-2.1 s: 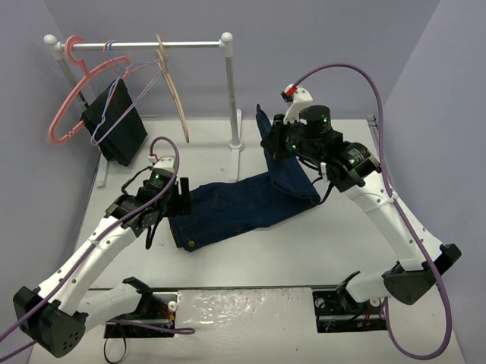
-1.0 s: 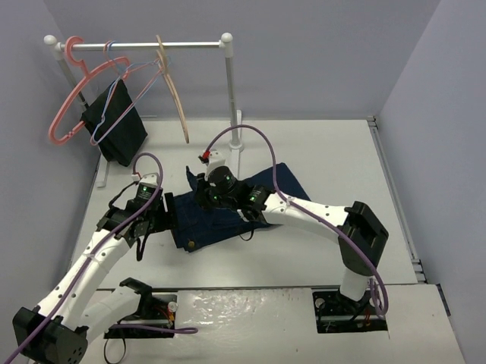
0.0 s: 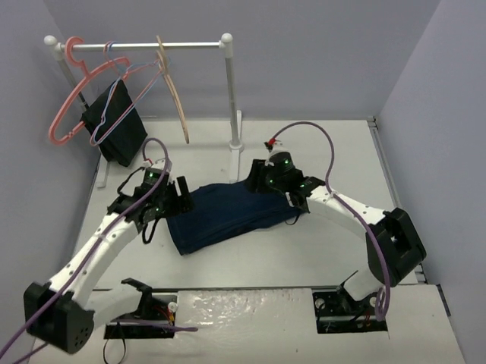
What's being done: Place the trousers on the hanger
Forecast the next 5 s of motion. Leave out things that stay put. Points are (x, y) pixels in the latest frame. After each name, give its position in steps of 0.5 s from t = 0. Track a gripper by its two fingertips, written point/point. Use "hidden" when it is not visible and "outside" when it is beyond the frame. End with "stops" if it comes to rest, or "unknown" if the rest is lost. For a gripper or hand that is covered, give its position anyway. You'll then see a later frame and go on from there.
dark blue denim trousers: (235, 208) (236, 213) (237, 216) (238, 218) (237, 219) (237, 219) (237, 220) (236, 220) stops
left gripper: (170, 180)/(181, 177) (181, 196)/(190, 191) (203, 201)/(210, 214) (226, 207)/(230, 237) (226, 209)/(231, 240) (226, 208)/(229, 238) (226, 207)/(227, 236) (229, 199)/(232, 225) (222, 190)/(227, 212) (188, 140)/(202, 142) (178, 98)/(194, 95)
right gripper: (254, 161)/(248, 190) (286, 196)/(271, 220) (291, 187)/(276, 206) (297, 177)/(282, 192) (294, 177)/(283, 189) (286, 181)/(280, 188) (282, 181)/(280, 185) (294, 201)/(292, 205) (300, 221)/(300, 226) (307, 195)/(311, 203) (309, 187)/(314, 197)

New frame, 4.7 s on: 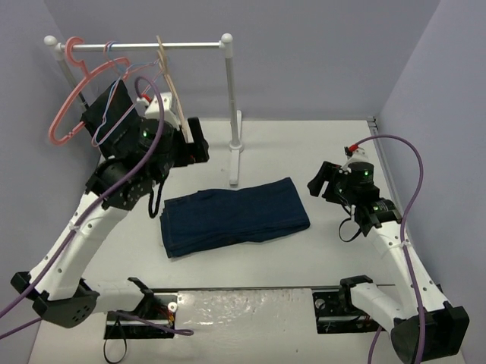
beige plastic hanger: (172, 89) (172, 89) (172, 89) (172, 89) (172, 89) (172, 89) (172, 90) (180, 90) (181, 88) (181, 86) (162, 154)
left gripper: (176, 123)/(194, 118) (179, 86)/(194, 84) (172, 73)/(188, 71) (171, 76)/(186, 74) (169, 75)/(181, 73) (169, 76)/(175, 74) (169, 78)/(174, 77) (175, 81)/(181, 80) (173, 84)/(178, 84) (169, 88)/(174, 89) (150, 162)/(156, 163)
right gripper: (309, 186)/(314, 196) (309, 187)/(314, 197) (308, 189)/(314, 200) (308, 190)/(313, 200) (306, 192)/(312, 201) (305, 194)/(311, 203) (305, 195)/(311, 203) (305, 197)/(311, 205) (304, 198)/(311, 206) (304, 199)/(311, 207) (300, 200)/(306, 206)

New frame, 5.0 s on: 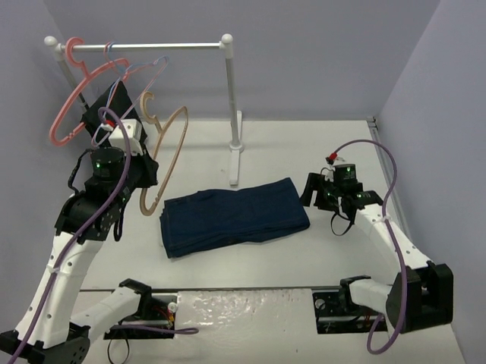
dark blue denim trousers: (233, 217) (233, 217) (234, 217) (236, 216) (230, 215) (215, 219) (209, 219) (204, 220) stops
beige plastic hanger: (162, 154) (204, 202) (215, 204) (228, 204) (235, 206) (220, 207) (218, 208) (217, 209) (212, 210) (212, 214) (214, 215)
left gripper: (150, 162)/(156, 163) (194, 203)/(198, 206) (206, 207)/(210, 210) (218, 209)/(221, 213) (225, 214)/(229, 217) (213, 219)/(218, 220) (210, 220)/(215, 221) (209, 219)/(214, 221) (205, 220)/(210, 222) stops
right gripper: (300, 200)/(306, 206) (295, 199)/(300, 204) (291, 198)/(296, 202) (292, 195)/(295, 198) (274, 194)/(277, 198) (239, 198)/(242, 202) (225, 202)/(228, 206) (217, 206)/(220, 210) (212, 202)/(218, 213) (220, 204)/(228, 215) (233, 217)/(246, 223)

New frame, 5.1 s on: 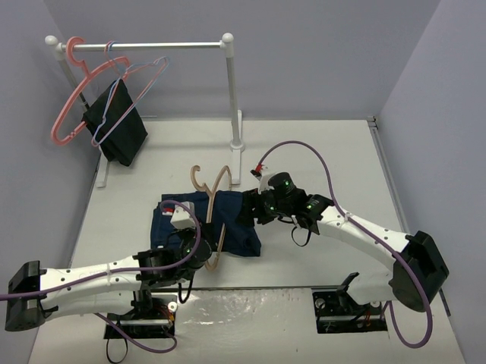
dark blue denim trousers: (206, 223) (206, 223) (202, 224) (197, 224) stops
right gripper: (236, 220)/(250, 225) (234, 231)/(246, 237) (231, 229)/(234, 233) (216, 226)/(219, 230) (210, 228)/(214, 233) (209, 226)/(216, 235) (215, 227)/(225, 237) (216, 231)/(221, 236) (211, 234)/(215, 238) (211, 230)/(218, 236) (216, 220)/(229, 230)

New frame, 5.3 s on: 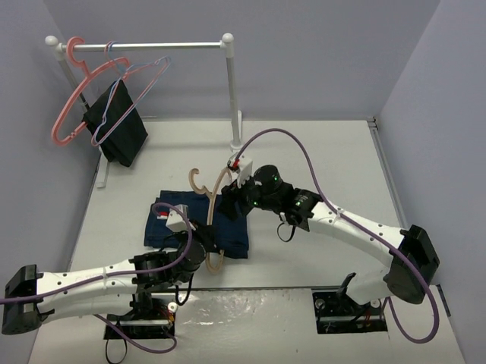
dark blue denim trousers: (197, 223) (197, 223) (197, 223) (197, 223) (198, 223) (198, 223) (199, 223) (198, 223) (198, 218) (199, 207) (204, 201)
beige plastic hanger: (213, 216) (215, 216) (216, 215) (216, 214) (219, 213) (222, 213) (224, 214) (223, 214) (224, 210) (223, 200) (225, 202)
left gripper: (207, 225)/(212, 227) (208, 225)/(213, 227) (210, 224)/(215, 226) (210, 223)/(216, 225) (197, 209)/(213, 221) (190, 197)/(210, 220) (203, 200)/(216, 224) (207, 213)/(214, 223) (210, 202)/(215, 208) (213, 174)/(216, 180) (211, 170)/(214, 175)
right gripper: (218, 210)/(232, 220) (211, 197)/(226, 204) (210, 199)/(224, 205) (210, 198)/(219, 202) (213, 196)/(218, 199) (215, 196)/(221, 199) (216, 196)/(222, 199) (216, 196)/(222, 199) (218, 191)/(223, 194) (221, 178)/(226, 181) (224, 179)/(227, 183)

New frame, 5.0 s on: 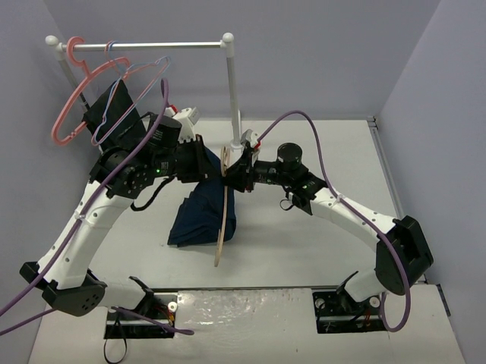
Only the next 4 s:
dark blue denim trousers: (204, 202) (207, 191) (209, 187) (224, 193) (239, 199) (251, 202) (251, 196) (262, 194) (266, 192)
beige plastic hanger: (225, 202) (229, 202) (234, 202) (240, 186) (240, 182) (240, 179) (242, 175) (246, 169) (246, 165)
left gripper: (212, 170)/(214, 175) (203, 166)/(205, 171) (192, 159)/(194, 165) (190, 181)/(192, 187) (211, 184)/(214, 202) (225, 181)/(230, 208) (206, 164)/(217, 191) (199, 146)/(212, 172) (230, 147)/(246, 157)
right gripper: (223, 179)/(227, 183) (228, 179)/(232, 183) (235, 180)/(239, 184) (237, 164)/(243, 168) (239, 158)/(244, 162) (240, 153)/(246, 157) (244, 149)/(250, 153) (248, 145)/(254, 149) (250, 143)/(257, 147)

